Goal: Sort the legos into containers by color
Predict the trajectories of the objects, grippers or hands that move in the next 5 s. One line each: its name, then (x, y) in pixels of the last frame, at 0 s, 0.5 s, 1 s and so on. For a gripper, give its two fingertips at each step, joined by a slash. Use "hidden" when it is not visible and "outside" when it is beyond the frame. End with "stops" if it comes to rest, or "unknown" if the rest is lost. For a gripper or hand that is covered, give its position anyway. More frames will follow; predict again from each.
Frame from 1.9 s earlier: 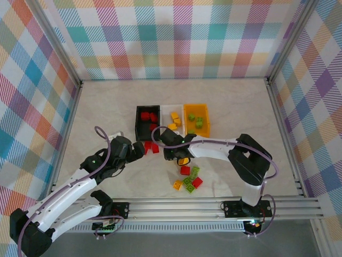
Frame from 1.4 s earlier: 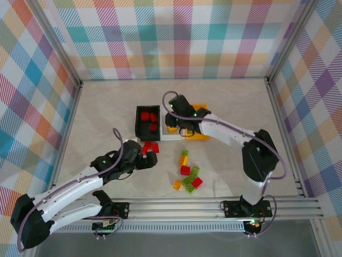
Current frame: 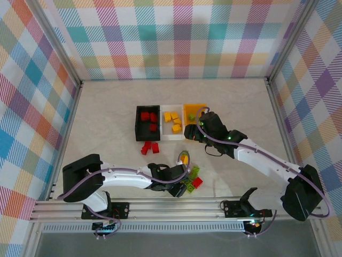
yellow lego brick: (183, 160) (183, 160) (183, 160) (183, 160) hidden hidden hidden (167, 124) (169, 124) stops
robot's left gripper: (174, 182)/(182, 189) (172, 177)/(177, 181) (167, 126)/(173, 127) (172, 117)/(186, 117) (159, 125)/(178, 124) (134, 153)/(153, 149) (130, 154)/(149, 151) (133, 158)/(152, 156) (153, 162)/(171, 165) (175, 165)/(191, 173) (179, 167)/(186, 171)
robot's right gripper: (188, 130)/(202, 133) (190, 130)/(204, 132) (193, 138)/(207, 141) (194, 148)/(208, 151) (181, 159)/(195, 160) (181, 161)/(187, 161) (177, 142)/(182, 142) (164, 118)/(172, 119) (174, 123)/(187, 126) (194, 141)/(208, 144) (197, 140)/(211, 144)

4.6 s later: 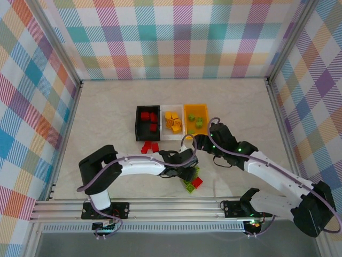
green lego brick: hidden hidden (185, 154) (185, 154) (185, 154) (185, 154) (186, 154) hidden (191, 125) stops
green lego brick: (187, 182) (187, 182) (187, 182) (187, 182) (187, 182) (187, 182) (187, 182) (187, 182) (187, 182) (187, 182) (182, 177)
robot's left gripper: (176, 165)/(190, 172) (178, 167)/(185, 171) (151, 138)/(159, 139) (146, 118)/(153, 117) (142, 111)/(159, 106) (132, 147)/(149, 141) (129, 155)/(146, 148) (141, 158)/(159, 155) (157, 159)/(175, 161) (173, 169)/(187, 176) (172, 170)/(184, 177)
robot's right gripper: (196, 141)/(210, 144) (197, 140)/(212, 144) (198, 141)/(212, 144) (198, 145)/(213, 149) (195, 153)/(209, 157) (180, 151)/(192, 153) (184, 152)/(189, 152) (196, 129)/(201, 130) (190, 119)/(202, 122) (199, 130)/(212, 134) (204, 134)/(217, 138)

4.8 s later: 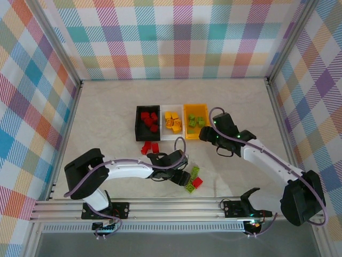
green lego brick: (187, 182) (177, 171) hidden hidden hidden hidden (202, 130) (202, 130) (202, 130) hidden hidden
robot's left gripper: (173, 172)/(186, 179) (161, 165)/(173, 170) (164, 165)/(179, 171) (167, 169)/(175, 173) (171, 167)/(176, 169) (188, 122)/(194, 122) (190, 112)/(206, 113) (165, 124)/(184, 125) (144, 144)/(163, 144) (141, 145)/(160, 145) (149, 154)/(167, 158)
robot's right gripper: (203, 134)/(216, 139) (204, 134)/(217, 139) (205, 135)/(218, 140) (205, 136)/(218, 141) (206, 137)/(219, 142) (208, 143)/(221, 148) (206, 151)/(219, 156) (193, 167)/(208, 167) (190, 167)/(205, 166) (192, 161)/(204, 160) (190, 122)/(201, 124)

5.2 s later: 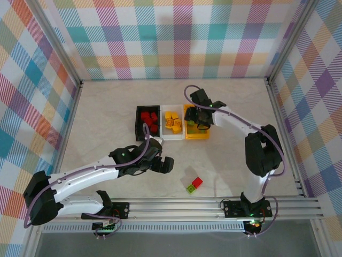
green lego brick: (191, 188) (191, 188) hidden hidden hidden hidden hidden hidden (196, 123) (196, 123) hidden
robot's left gripper: (152, 158)/(170, 163) (174, 170)/(188, 181) (187, 182)/(196, 194) (186, 185)/(191, 192) (180, 181)/(184, 186) (180, 134)/(186, 136) (194, 117)/(204, 119) (178, 117)/(196, 118) (138, 149)/(157, 148) (128, 152)/(147, 149) (124, 155)/(143, 152)
robot's right gripper: (189, 117)/(201, 120) (194, 122)/(210, 127) (202, 135)/(218, 140) (203, 133)/(220, 138) (205, 132)/(221, 138) (206, 136)/(222, 143) (207, 144)/(223, 151) (195, 162)/(211, 164) (189, 182)/(204, 179) (188, 180)/(195, 178) (152, 129)/(160, 128)

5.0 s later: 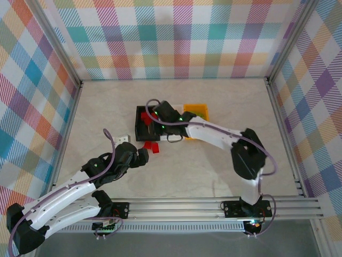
red lego brick: (155, 148) (155, 148) (155, 148) (155, 147) (156, 147) (156, 146) (156, 146) (156, 146) hidden hidden (152, 123)
robot's left gripper: (124, 155)/(143, 152) (127, 156)/(146, 155) (136, 152)/(149, 152) (141, 149)/(148, 149) (140, 139)/(144, 139) (144, 121)/(155, 118) (126, 130)/(144, 123) (121, 145)/(139, 137) (122, 148)/(140, 142) (128, 150)/(146, 146) (136, 149)/(153, 146)
robot's right gripper: (153, 130)/(160, 129) (142, 120)/(156, 120) (159, 129)/(173, 129) (165, 134)/(180, 135) (168, 139)/(183, 140) (166, 144)/(181, 145) (154, 145)/(167, 144) (157, 147)/(165, 147) (161, 143)/(166, 142) (145, 116)/(152, 116) (151, 117)/(165, 116)

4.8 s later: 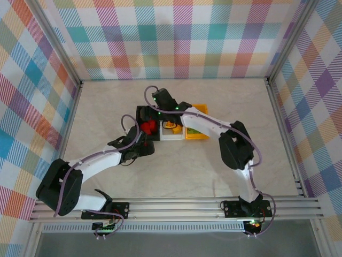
robot's left gripper: (132, 150)/(150, 147) (140, 147)/(154, 146) (144, 145)/(150, 145) (146, 128)/(153, 127) (139, 115)/(157, 110) (117, 111)/(137, 108) (106, 130)/(125, 128) stops
robot's right gripper: (144, 114)/(158, 114) (159, 123)/(174, 123) (167, 127)/(181, 128) (178, 134)/(193, 136) (187, 134)/(205, 136) (209, 133)/(229, 138) (215, 135)/(235, 138) (234, 123)/(253, 128) (231, 125)/(249, 128) (229, 123)/(247, 124) (229, 123)/(247, 124)

